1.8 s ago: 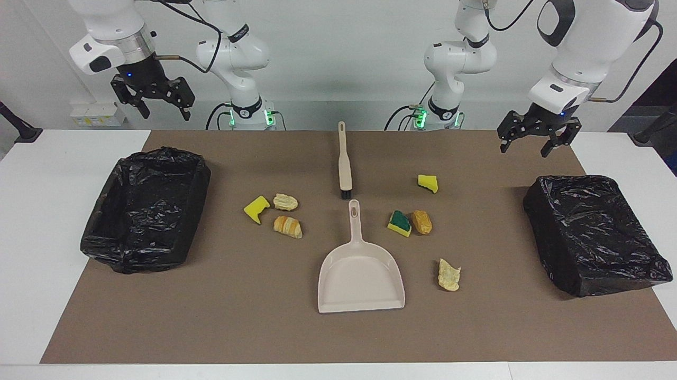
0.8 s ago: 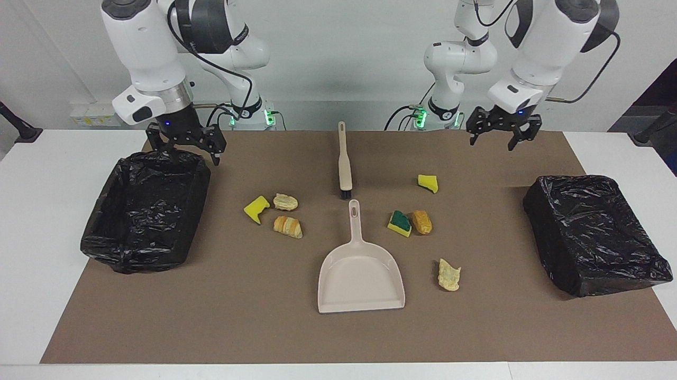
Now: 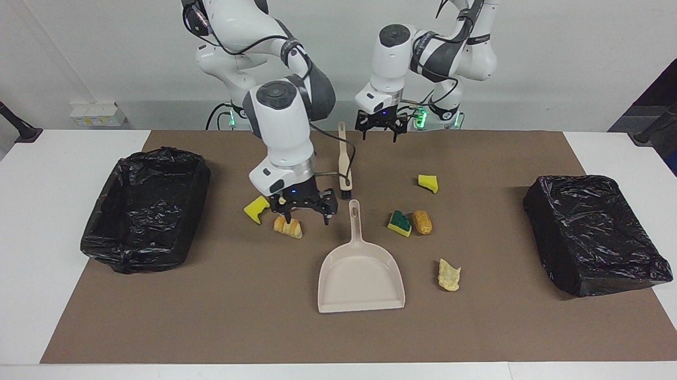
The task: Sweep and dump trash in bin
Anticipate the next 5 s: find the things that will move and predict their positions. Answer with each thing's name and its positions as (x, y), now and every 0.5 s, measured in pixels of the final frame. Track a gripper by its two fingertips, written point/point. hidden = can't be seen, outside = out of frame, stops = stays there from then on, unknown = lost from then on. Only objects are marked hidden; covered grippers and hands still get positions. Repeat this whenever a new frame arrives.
beige dustpan: (361, 270) (361, 270) (357, 270) (351, 274) (341, 274) (298, 244) (311, 232) (333, 224) (333, 222) (346, 208) (343, 208)
beige hand brush: (345, 164) hidden hidden (351, 164) (355, 166) (415, 207) (447, 230) (471, 247) (461, 242) (419, 216) (436, 194)
brown bread roll: (421, 222) (421, 222) (421, 222) (421, 222) (421, 222) (421, 222) (421, 222) (421, 222) (420, 221) (407, 211) (407, 211)
pale torn pastry piece: (449, 275) (449, 275) (449, 275) (449, 275) (449, 275) (449, 275) (449, 275) (448, 276) (441, 277) (416, 278) (416, 272)
robot's left gripper: (349, 139)/(375, 141) (336, 142)/(361, 144) (336, 144)/(355, 145) (343, 144)/(349, 145) (364, 151)/(371, 151) (425, 184)/(434, 185) (478, 213)/(487, 216) (472, 216)/(480, 220) (433, 193)/(440, 196) (431, 177)/(439, 178) (432, 152)/(439, 149)
robot's right gripper: (319, 223)/(352, 224) (341, 230)/(371, 230) (343, 230)/(363, 229) (341, 231)/(351, 230) (282, 220)/(293, 215) (241, 212)/(248, 203) (283, 212)/(287, 203) (291, 211)/(294, 202) (308, 200)/(311, 192) stops

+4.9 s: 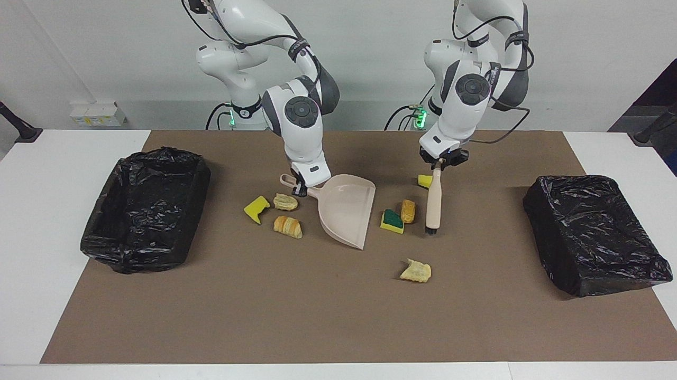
beige hand brush: (435, 198) (445, 162) (447, 156) (430, 172) (417, 199) (388, 200) (386, 195) (413, 210) (433, 244) (447, 279) (428, 257)
small yellow sponge chunk: (428, 183) (428, 183) (428, 183) (416, 187) (402, 194) (389, 192) (384, 188) stops
green and yellow sponge: (392, 221) (392, 221) (392, 221) (392, 221) (388, 223) (364, 224) (347, 225) (348, 223) (347, 221) (346, 220) (348, 214)
brown bread roll: (407, 211) (407, 211) (407, 211) (407, 211) (402, 214) (372, 212) (351, 209) (352, 207) (350, 204) (348, 203) (351, 198)
pale torn pastry piece: (416, 272) (416, 272) (416, 272) (416, 272) (416, 272) (416, 272) (416, 272) (416, 272) (416, 272) (414, 271) (404, 260)
robot's left gripper: (433, 154)/(440, 152) (421, 141)/(426, 137) (420, 142)/(424, 137) (407, 161)/(413, 159) (402, 184)/(409, 183) (374, 172)/(382, 173) (372, 162)/(380, 162) (420, 191)/(428, 192) (454, 242)/(463, 246) (460, 251)/(468, 256) (447, 218)/(454, 222)

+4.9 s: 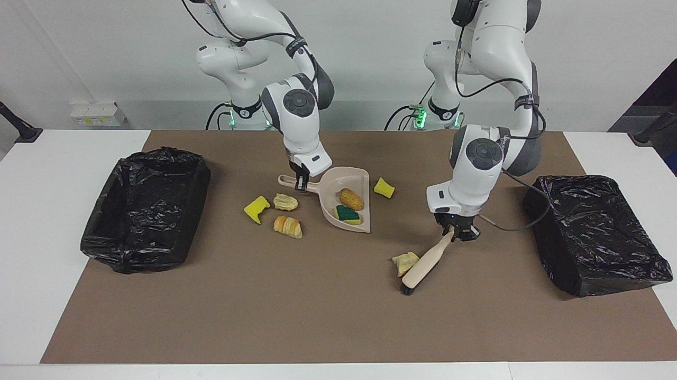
beige dustpan: (340, 196) (342, 193) (341, 192) (341, 192) (341, 191) (340, 189) (340, 189) (339, 189) (338, 197) (334, 201) (269, 196)
beige hand brush: (428, 261) (427, 232) (393, 200) (383, 167) (417, 172) (394, 169) (377, 168) (375, 159) (395, 167) (399, 168) (366, 148)
small yellow sponge chunk: (384, 188) (384, 188) (384, 187) (380, 179) (383, 179) (379, 179) (355, 176) (352, 177) (353, 183) (351, 187) (289, 179)
green and yellow sponge: (348, 214) (350, 211) (348, 209) (336, 202) (336, 202) (335, 199) (335, 199) (335, 200) (331, 208) (328, 213) (257, 209)
brown bread roll: (351, 198) (353, 195) (352, 195) (346, 188) (346, 187) (343, 185) (343, 185) (343, 185) (342, 191) (339, 196) (273, 190)
pale torn pastry piece: (405, 263) (399, 242) (374, 218) (356, 200) (357, 198) (355, 195) (355, 195) (355, 197) (354, 204) (352, 208) (283, 205)
robot's left gripper: (447, 224)/(454, 228) (423, 188)/(430, 192) (394, 166)/(401, 169) (394, 138)/(401, 140) (406, 146)/(413, 145) (380, 146)/(387, 144) (362, 143)/(369, 143) (366, 136)/(373, 135) (385, 143)/(392, 142) (382, 138)/(389, 137) (355, 125)/(362, 125)
robot's right gripper: (305, 190)/(307, 182) (305, 188)/(307, 180) (305, 188)/(306, 180) (305, 188)/(306, 181) (305, 189)/(306, 181) (303, 190)/(303, 183) (303, 191)/(303, 183) (303, 191)/(303, 183) (300, 195)/(301, 187) (280, 200)/(283, 191) (218, 191)/(223, 181)

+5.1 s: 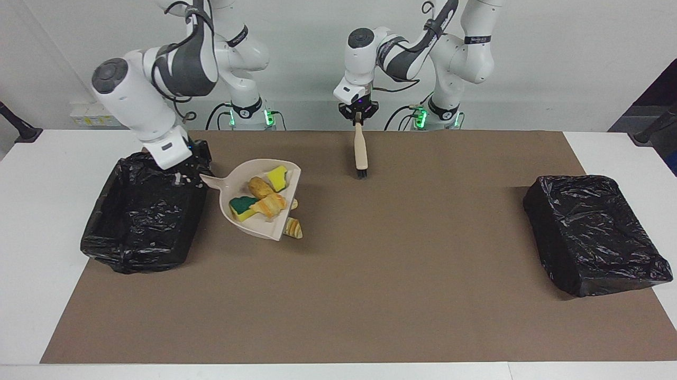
beige dustpan: (256, 195) (202, 186) (147, 180) (108, 185) (117, 188) (111, 165) (153, 171) (257, 226) (324, 249) (359, 253) (371, 252)
small yellow sponge chunk: (277, 177) (225, 168) (174, 163) (139, 169) (163, 186) (180, 193) hidden (178, 192) stops
green and yellow sponge: (243, 208) (189, 197) (135, 190) (99, 194) (135, 214) (165, 228) stops
brown bread roll: (260, 189) (207, 179) (155, 172) (122, 176) (150, 194) (165, 202) hidden (165, 202) stops
pale torn pastry piece: (270, 205) (215, 194) (163, 189) (138, 198) (172, 218) (173, 215) hidden (173, 215) stops
robot's left gripper: (353, 124)/(359, 124) (350, 125)/(358, 125) (356, 138)/(380, 137) (409, 148)/(440, 149) (480, 132)/(516, 136) (494, 136)/(532, 140) stops
robot's right gripper: (205, 188)/(209, 178) (109, 168)/(115, 159) (46, 160)/(53, 151) (70, 180)/(75, 171) (65, 170)/(71, 161) (42, 130)/(48, 119) (105, 135)/(117, 129) (231, 172)/(243, 169) (325, 208)/(336, 207) (366, 210)/(376, 210) (363, 213)/(378, 213)

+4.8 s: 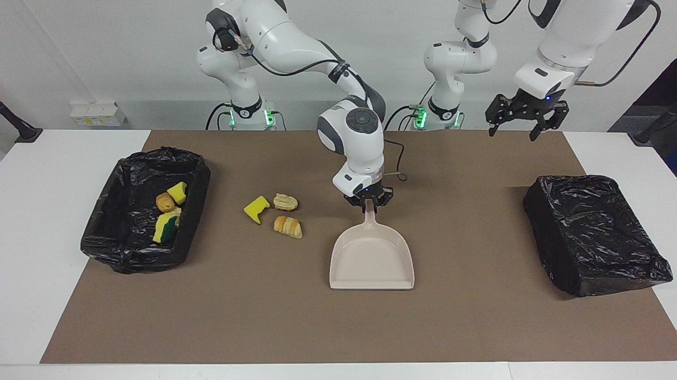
beige hand brush: hidden hidden (355, 142) (355, 142) (355, 142) (355, 142) (355, 142) (349, 142) (320, 148) (260, 177) (235, 196)
robot's left gripper: (495, 134)/(532, 138) (491, 136)/(528, 140) (445, 151)/(480, 158) (388, 183)/(420, 190) (363, 206)/(393, 212) (363, 210)/(389, 215) (367, 214)/(384, 218) (368, 216)/(383, 219) (368, 215)/(383, 218) (373, 216)/(382, 218) (400, 212)/(409, 216)
robot's right gripper: (364, 213)/(374, 213) (359, 210)/(386, 210) (345, 168)/(375, 167) (344, 135)/(370, 134) (342, 128)/(366, 126) (342, 127)/(364, 125) (351, 127)/(357, 127) (349, 124)/(355, 124) (320, 125)/(327, 125) (255, 156)/(263, 156) (225, 175)/(233, 175)

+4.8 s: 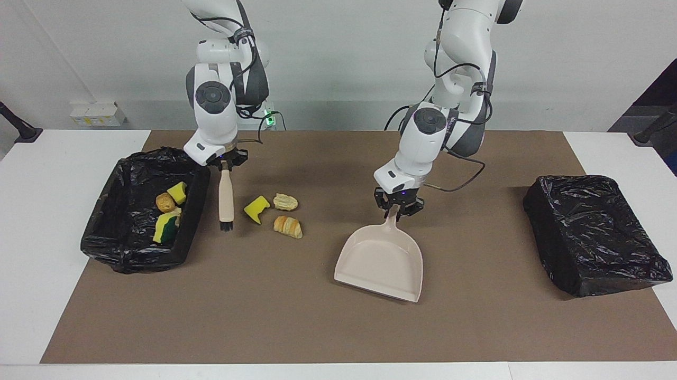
beige dustpan: (381, 257) (383, 241) (380, 224) (378, 213) (380, 210) (382, 209) (382, 209) (383, 208) (383, 208) (384, 208) (389, 210)
beige hand brush: (225, 193) (248, 199) (275, 198) (300, 194) (322, 190) (339, 186) (349, 184) (318, 192) (334, 205) (350, 198) (338, 193)
L-shaped yellow sponge scrap: (256, 208) (266, 203) (290, 199) (316, 194) (336, 189) (354, 191) (370, 198) (365, 197) (365, 197) (366, 198) (371, 199)
pale ridged bread piece: (286, 202) (286, 199) (304, 196) (326, 192) (344, 189) (359, 186) (372, 184) (362, 187) (362, 187) (364, 187) (369, 189)
striped croissant piece: (288, 227) (288, 227) (300, 226) (318, 224) (337, 224) (350, 227) (359, 232) (359, 231) (363, 230) (377, 225) (393, 222)
robot's left gripper: (389, 217)/(398, 220) (408, 205)/(416, 211) (414, 200)/(418, 208) (412, 194)/(415, 202) (413, 192)/(417, 200) (415, 191)/(418, 199) (415, 191)/(418, 199) (416, 191)/(420, 199) stops
robot's right gripper: (222, 170)/(230, 169) (240, 177)/(248, 176) (276, 175)/(283, 174) (297, 170)/(304, 170) (329, 166)/(336, 166) (350, 163)/(357, 163) (343, 158)/(350, 157) (299, 172)/(306, 169) (315, 192)/(322, 189) (341, 177)/(348, 174) (327, 172)/(334, 170)

